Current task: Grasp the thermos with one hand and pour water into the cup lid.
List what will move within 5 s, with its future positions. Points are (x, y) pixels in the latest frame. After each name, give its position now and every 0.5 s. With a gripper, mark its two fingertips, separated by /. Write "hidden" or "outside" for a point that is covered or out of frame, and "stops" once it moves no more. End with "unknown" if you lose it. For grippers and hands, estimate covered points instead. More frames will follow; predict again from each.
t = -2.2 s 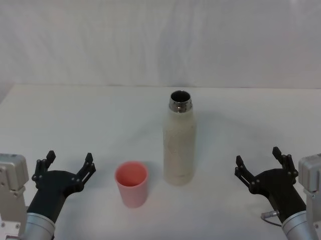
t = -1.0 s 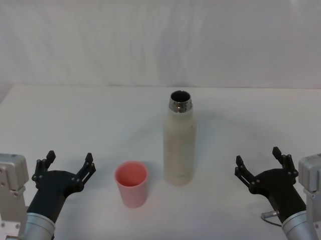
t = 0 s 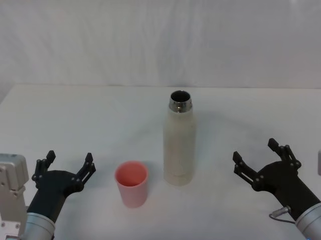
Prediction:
robot's right gripper: (236, 154)/(270, 143) (212, 165)/(240, 149) (196, 167)/(222, 149) (185, 160)/(211, 144) (179, 153)/(204, 137) (173, 150)/(198, 134) (169, 148)/(195, 132) (165, 145)/(190, 130) (162, 142)/(187, 127) stops

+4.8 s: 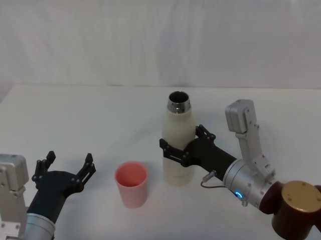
cream thermos bottle: (179, 141) (179, 141) (192, 132) (195, 128) (189, 128) (186, 132) (184, 135) stops
robot's right gripper: (161, 141)/(186, 127) (162, 141)/(186, 127) (174, 135)/(200, 118) (180, 137)/(204, 114) (175, 142)/(192, 114) (170, 144)/(183, 116) (169, 148)/(180, 119) (168, 150)/(176, 121) (169, 152)/(176, 122) (170, 152)/(175, 123) (172, 153)/(175, 124)

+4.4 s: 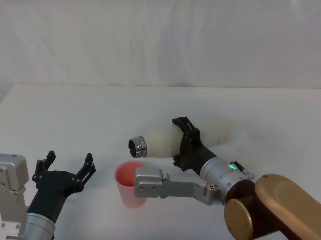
cream thermos bottle: (182, 138) (182, 137) (183, 137) (183, 136) (183, 138) (184, 138) (184, 139) (185, 139) (184, 139) (185, 137) (189, 131)
robot's right gripper: (170, 152)/(175, 122) (172, 153)/(175, 123) (173, 153)/(175, 124) (173, 153)/(175, 123) (173, 153)/(174, 123) (173, 153)/(175, 123) (174, 153)/(175, 124) (175, 153)/(176, 124) (174, 153)/(175, 124) (175, 152)/(176, 123) (174, 146)/(181, 115)

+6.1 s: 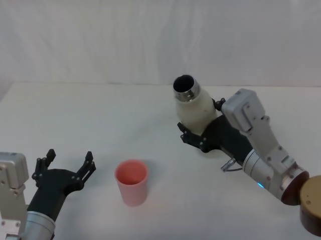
cream thermos bottle: (199, 118) (189, 125) (183, 129) (178, 132) (178, 135) stops
robot's right gripper: (181, 126)/(208, 104) (171, 129)/(197, 112) (165, 128)/(190, 114) (161, 132)/(187, 119) (161, 135)/(186, 123) (161, 136)/(186, 124) (161, 137)/(187, 124) (160, 137)/(186, 124) (163, 138)/(190, 124) (167, 143)/(194, 128) (178, 150)/(206, 134)

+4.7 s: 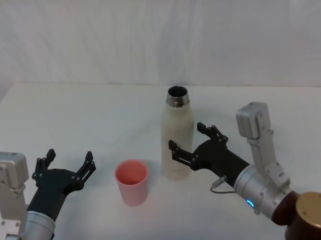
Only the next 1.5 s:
robot's right gripper: (171, 144)/(198, 129) (182, 156)/(210, 140) (187, 172)/(216, 156) (190, 174)/(220, 159)

